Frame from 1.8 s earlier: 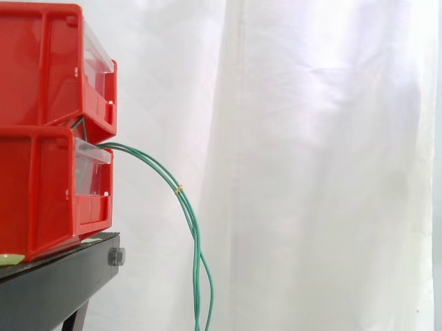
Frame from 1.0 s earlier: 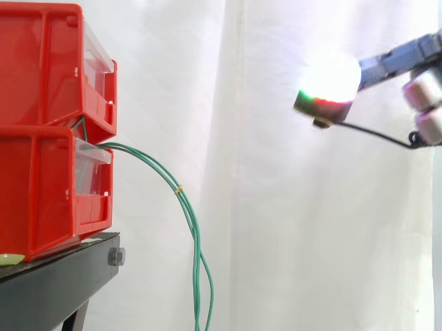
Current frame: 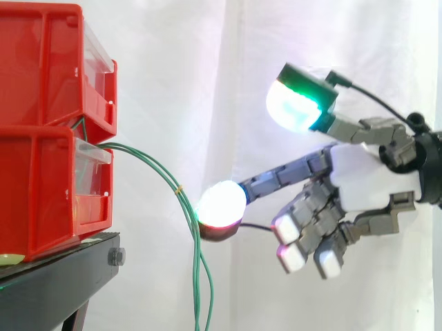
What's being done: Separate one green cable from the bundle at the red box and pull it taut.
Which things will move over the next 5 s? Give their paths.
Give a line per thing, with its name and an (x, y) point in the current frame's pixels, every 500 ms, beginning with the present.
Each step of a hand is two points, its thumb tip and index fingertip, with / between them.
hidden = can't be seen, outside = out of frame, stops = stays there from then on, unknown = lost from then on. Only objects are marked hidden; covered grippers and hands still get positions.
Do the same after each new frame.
green cable: (185, 200) (185, 200) (184, 201) (184, 202) (188, 201) (221, 188) (230, 188) (227, 182) (227, 172) (239, 170) (248, 169)
green cable: (182, 201) (182, 201) (180, 203) (180, 204) (184, 203) (217, 190) (228, 190) (225, 184) (226, 174) (237, 172) (246, 171)
green cable: (184, 201) (184, 201) (182, 202) (182, 204) (186, 202) (219, 189) (229, 190) (226, 183) (227, 173) (238, 172) (247, 170)
small yellow cable tie: (179, 189) (179, 189) (178, 191) (178, 193) (180, 191) (204, 172) (211, 176) (207, 170) hidden hidden (218, 152)
five-fingered robot hand: (285, 103)/(217, 207) (274, 115)/(198, 222) (257, 124)/(171, 244) (251, 127)/(166, 258) (251, 121)/(173, 257) (242, 129)/(208, 228) (238, 167)/(222, 220) (234, 167)/(218, 208) (227, 154)/(215, 194) (230, 121)/(226, 193) (232, 97)/(235, 191)

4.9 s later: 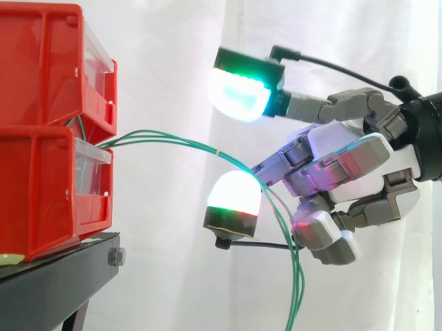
green cable: (248, 169) (250, 169) (252, 169) (253, 169) (250, 167) (248, 165) (247, 165) (248, 166) (250, 168) (240, 155) (242, 148)
green cable: (246, 171) (248, 171) (250, 171) (251, 171) (248, 168) (246, 167) (245, 167) (246, 167) (249, 169) (239, 157) (186, 197)
green cable: (247, 170) (249, 171) (251, 171) (252, 171) (249, 168) (247, 167) (246, 166) (246, 167) (249, 169) (240, 157) (186, 200)
five-fingered robot hand: (231, 94)/(235, 192) (233, 112)/(235, 189) (235, 130)/(234, 186) (235, 140)/(234, 184) (230, 117)/(235, 184) (228, 108)/(234, 185) (227, 107)/(233, 185) (231, 117)/(232, 185) (240, 146)/(231, 183) (224, 110)/(227, 174) (229, 126)/(223, 160)

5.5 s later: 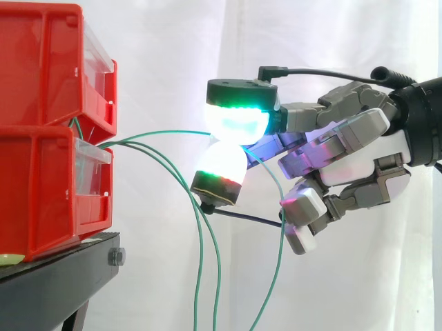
green cable: (243, 148) (243, 149) (242, 150) (249, 167) (271, 180) (300, 170) (319, 156) (332, 146) (333, 125) (327, 101) (323, 95)
green cable: (191, 195) (189, 195) (187, 196) (189, 197) (188, 197) (195, 194) (202, 189) (203, 184) (199, 188) (190, 194) (190, 195)
five-fingered robot hand: (230, 124)/(224, 160) (229, 126)/(224, 162) (228, 128)/(224, 164) (236, 147)/(232, 183) (266, 166)/(263, 201) (304, 158)/(303, 193) (332, 146)/(332, 180) (356, 138)/(353, 173) (346, 115)/(341, 149) (322, 85)/(315, 119) (317, 78)/(309, 113)

